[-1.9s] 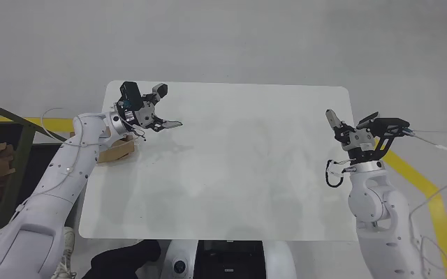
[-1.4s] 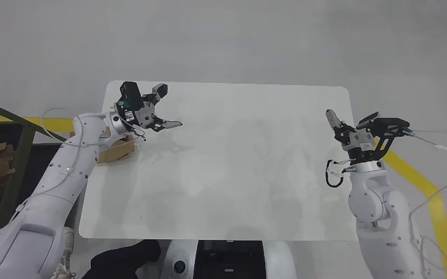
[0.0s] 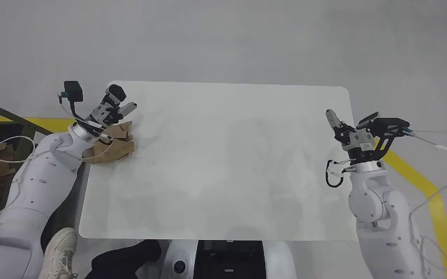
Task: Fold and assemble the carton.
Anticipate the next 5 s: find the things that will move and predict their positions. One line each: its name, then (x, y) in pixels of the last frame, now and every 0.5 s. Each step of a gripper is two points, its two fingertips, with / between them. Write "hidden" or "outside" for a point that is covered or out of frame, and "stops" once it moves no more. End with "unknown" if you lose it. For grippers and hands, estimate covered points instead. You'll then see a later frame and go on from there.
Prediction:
robot's left gripper: (120, 88)/(135, 106) (113, 89)/(129, 104) (80, 102)/(96, 105) (58, 120)/(69, 114) (58, 120)/(68, 114) (39, 130)/(47, 117) (33, 150)/(45, 130) (50, 160)/(68, 143) (54, 157)/(66, 139) (74, 151)/(79, 135) (85, 144)/(86, 136)

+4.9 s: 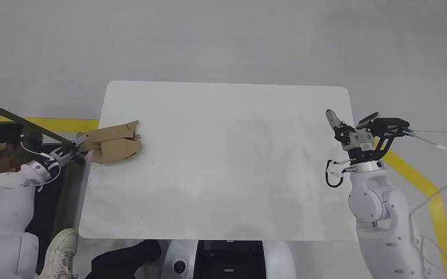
brown cardboard carton: (112, 142) (115, 129) (119, 116) (150, 114) (189, 118) (209, 121) (216, 123) (216, 123) (216, 123) (216, 124) (217, 127)
robot's left gripper: (84, 147)/(86, 135) (78, 131)/(78, 130) (84, 106)/(84, 106) (118, 95)/(118, 95) (161, 93)/(161, 93) (189, 93)/(189, 93) stops

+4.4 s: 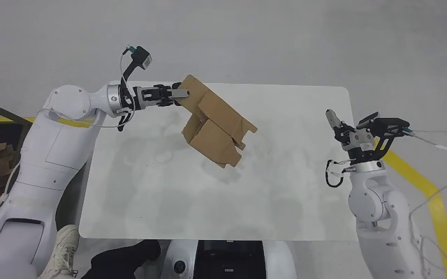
brown cardboard carton: (216, 123) (217, 126) (218, 130) (219, 134) (221, 152) (222, 153) (224, 153) (230, 162) (235, 160) (239, 151) (243, 143)
robot's left gripper: (190, 93)/(190, 93) (190, 93)/(190, 93) (190, 93)/(190, 93) (199, 103)/(199, 103) (210, 118)/(210, 118) (213, 119)/(213, 119) (214, 119)/(214, 119) (230, 126)/(230, 126) (237, 123)/(237, 123) (234, 122)/(234, 122) (229, 113)/(234, 117)
robot's right gripper: (325, 112)/(366, 111) (325, 112)/(366, 111) (322, 113)/(363, 111) (288, 128)/(315, 119) (269, 145)/(287, 133) (264, 146)/(280, 133) (259, 152)/(270, 137) (250, 157)/(248, 137) (243, 162)/(239, 144) (233, 158)/(232, 153) (232, 156)/(232, 155)

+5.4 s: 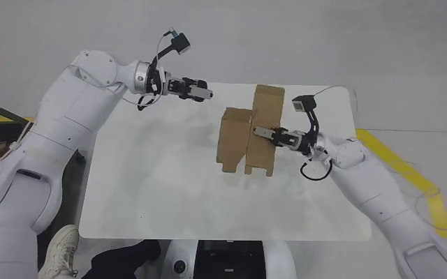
brown cardboard carton: (250, 130) (255, 124) (255, 122) (262, 112) (268, 103) (270, 97) (266, 98) (262, 98) stops
robot's left gripper: (207, 92)/(211, 96) (206, 101)/(208, 105) (208, 100)/(211, 102) (210, 98)/(212, 88) (210, 96)/(213, 84) (213, 99)/(217, 85) (221, 96)/(224, 81) (220, 91)/(218, 75) (226, 97)/(228, 81) (226, 96)/(230, 82) (226, 96)/(233, 86)
robot's right gripper: (254, 129)/(254, 129) (259, 121)/(259, 121) (257, 116)/(257, 117) (271, 92)/(271, 92) (273, 95)/(273, 95) (271, 94)/(271, 94) (266, 96)/(266, 96) (263, 96)/(263, 97) (260, 96)/(260, 97) stops

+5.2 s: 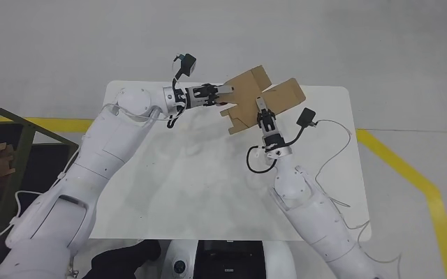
brown cardboard carton: (258, 98) (258, 98) (258, 98) (253, 98) (244, 100) (230, 120) (223, 139) (227, 141) (227, 141) (227, 145) (229, 147)
robot's left gripper: (229, 95)/(234, 88) (228, 95)/(233, 89) (229, 93)/(231, 91) (230, 92)/(230, 92) (227, 91)/(228, 91) (222, 109)/(222, 109) (219, 133)/(219, 133) (220, 134)/(220, 134) (219, 132)/(219, 132) (219, 137)/(219, 137) (221, 139)/(221, 139)
robot's right gripper: (259, 97)/(259, 97) (257, 97)/(257, 98) (258, 97)/(258, 97) (257, 95)/(258, 98) (277, 91)/(279, 106) (273, 100)/(274, 109) (251, 125)/(250, 127) (251, 129)/(246, 129) (252, 132)/(248, 132) (255, 147)/(242, 144) (251, 142)/(234, 144)

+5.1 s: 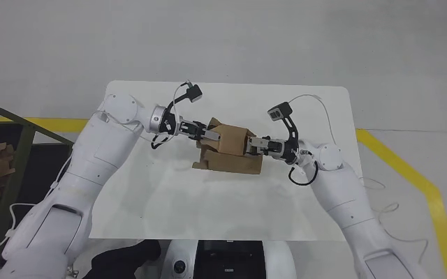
brown cardboard carton: (229, 148) (236, 147) (241, 148) (240, 148) (239, 147) (237, 148) (236, 148) (236, 149) (236, 152) (235, 158) (229, 165)
robot's left gripper: (221, 139)/(221, 139) (221, 139)/(221, 139) (221, 139)/(221, 139) (222, 141)/(222, 141) (223, 142)/(225, 143) (220, 142)/(220, 147) (226, 141)/(224, 146) (228, 141)/(231, 151) (219, 135)/(214, 141) (217, 132)/(216, 137) (220, 134)/(219, 139)
robot's right gripper: (253, 141)/(234, 143) (256, 143)/(238, 143) (243, 140)/(238, 140) (237, 142)/(237, 142) (237, 141)/(237, 141) (233, 141)/(233, 141) (232, 141)/(232, 141) (231, 142)/(231, 142) (239, 139)/(239, 139) (231, 154)/(231, 154) (223, 161)/(223, 161)

